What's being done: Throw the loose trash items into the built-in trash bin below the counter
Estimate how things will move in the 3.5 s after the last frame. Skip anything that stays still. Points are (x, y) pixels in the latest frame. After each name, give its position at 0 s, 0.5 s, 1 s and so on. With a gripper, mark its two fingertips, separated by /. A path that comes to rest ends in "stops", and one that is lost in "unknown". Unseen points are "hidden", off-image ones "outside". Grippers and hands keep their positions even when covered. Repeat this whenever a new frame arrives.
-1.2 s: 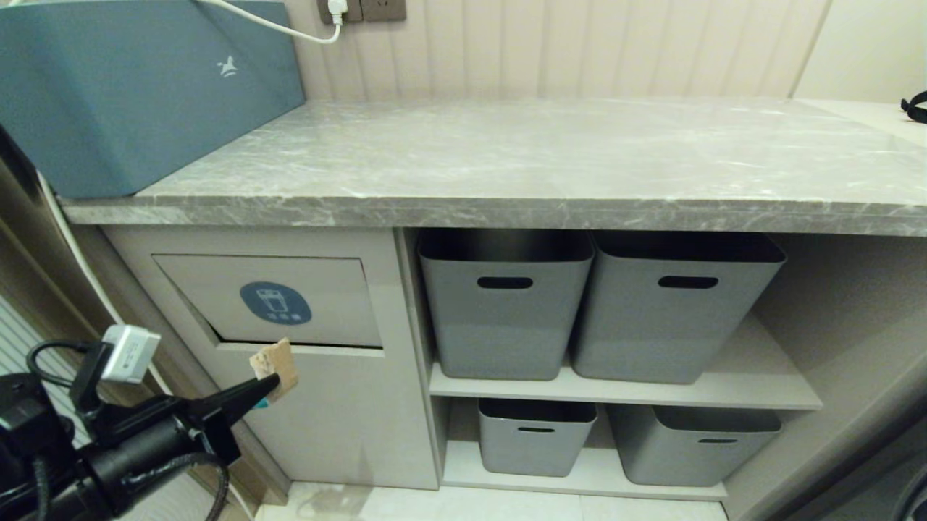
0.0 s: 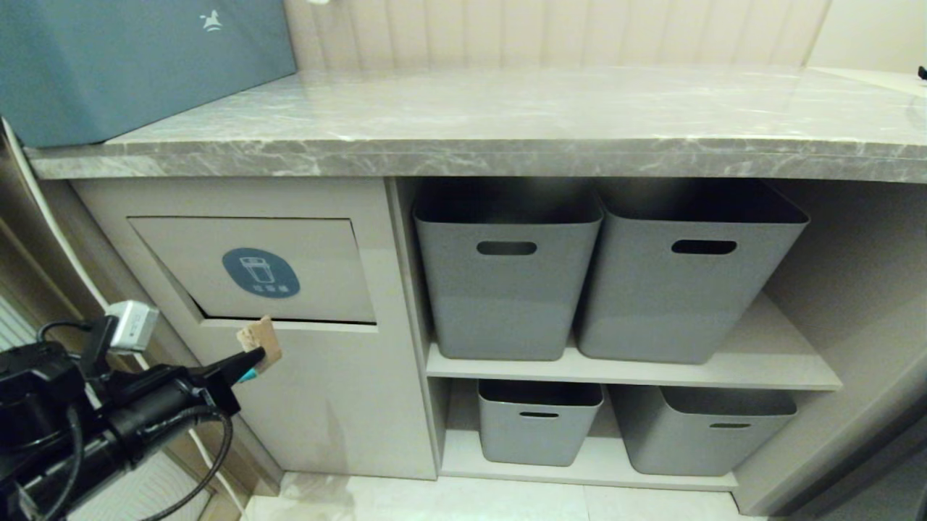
brown and teal wrapper: (258, 347) (278, 309) (294, 283) (303, 281) hidden hidden hidden hidden
robot's left gripper: (270, 358)/(272, 358) (291, 320)/(292, 320) (307, 291)/(308, 291) (316, 290)/(321, 289) (307, 283)/(336, 283) (299, 299)/(341, 294) (272, 306)/(276, 305) (132, 364)/(134, 364)

